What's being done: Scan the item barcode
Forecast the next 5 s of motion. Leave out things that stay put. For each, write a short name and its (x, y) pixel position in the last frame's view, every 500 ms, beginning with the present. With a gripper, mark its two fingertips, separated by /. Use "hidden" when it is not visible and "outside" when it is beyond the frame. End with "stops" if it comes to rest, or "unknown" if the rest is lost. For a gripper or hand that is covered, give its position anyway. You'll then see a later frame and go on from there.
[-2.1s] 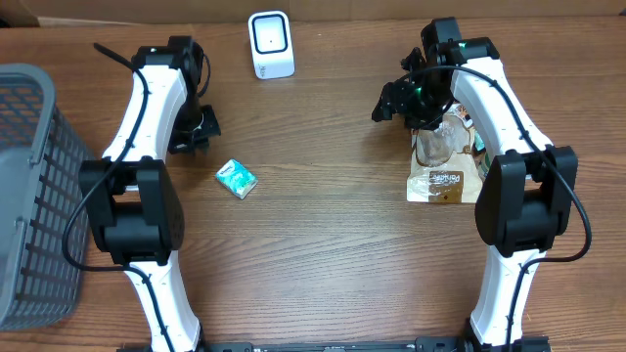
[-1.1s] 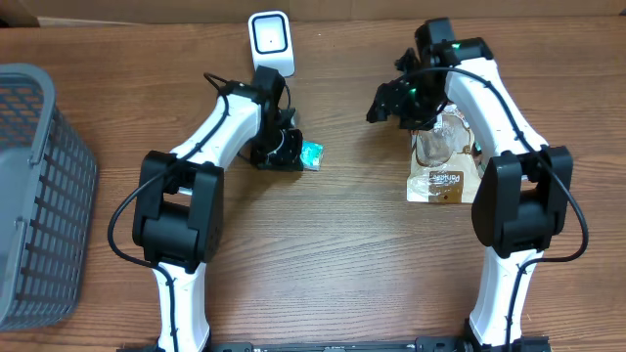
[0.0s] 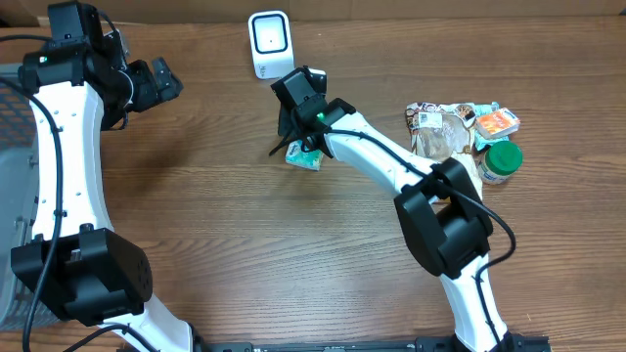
small teal tissue packet: (304, 155) (313, 169) (328, 174) (335, 172) (332, 174) (328, 177) (327, 180) (325, 154) (323, 119) (321, 105) (317, 97)
robot's right gripper: (289, 120)/(306, 121) (278, 167)/(294, 165) (337, 169)/(354, 168) (341, 165)/(357, 161) (344, 179)/(355, 178) (337, 185)/(347, 186) (329, 187)/(339, 188) (334, 189)/(334, 189) (328, 128)/(328, 128) (331, 112)/(331, 112) (329, 106)/(329, 106)

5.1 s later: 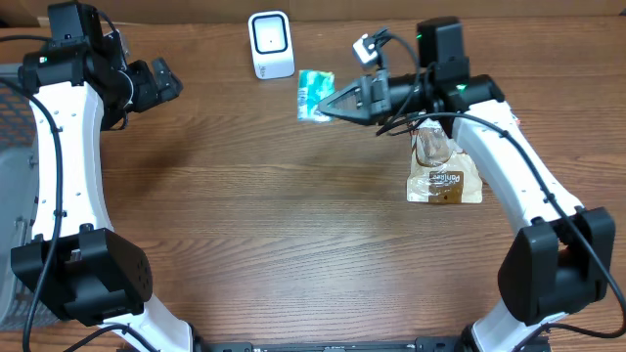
small teal tissue packet: (316, 96) (307, 27) hidden (262, 16) (273, 11) (286, 5) (395, 56) (467, 124) hidden hidden (468, 145)
robot's right gripper: (320, 111)/(320, 111) (315, 38)/(315, 38) outside (277, 17)/(277, 17) (277, 21)/(277, 21) (276, 13)/(276, 13) (439, 66)/(439, 66) (470, 134)/(483, 138) (422, 114)/(475, 121) (401, 155)/(457, 143) (434, 115)/(499, 102)

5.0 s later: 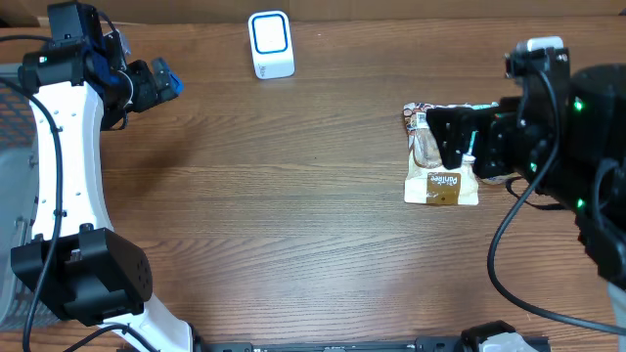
robot's left gripper: (127, 110)/(172, 88) (127, 110)/(172, 88) (128, 111)/(172, 88) (128, 111)/(172, 88) (128, 111)/(172, 88) (127, 99)/(176, 78) (107, 129)/(176, 122) (118, 140)/(185, 141) (148, 195)/(206, 199) (156, 204)/(212, 209) (156, 204)/(212, 209)
robot's right gripper: (434, 115)/(499, 102) (459, 158)/(521, 146) (440, 196)/(494, 186) (436, 202)/(487, 194) stops

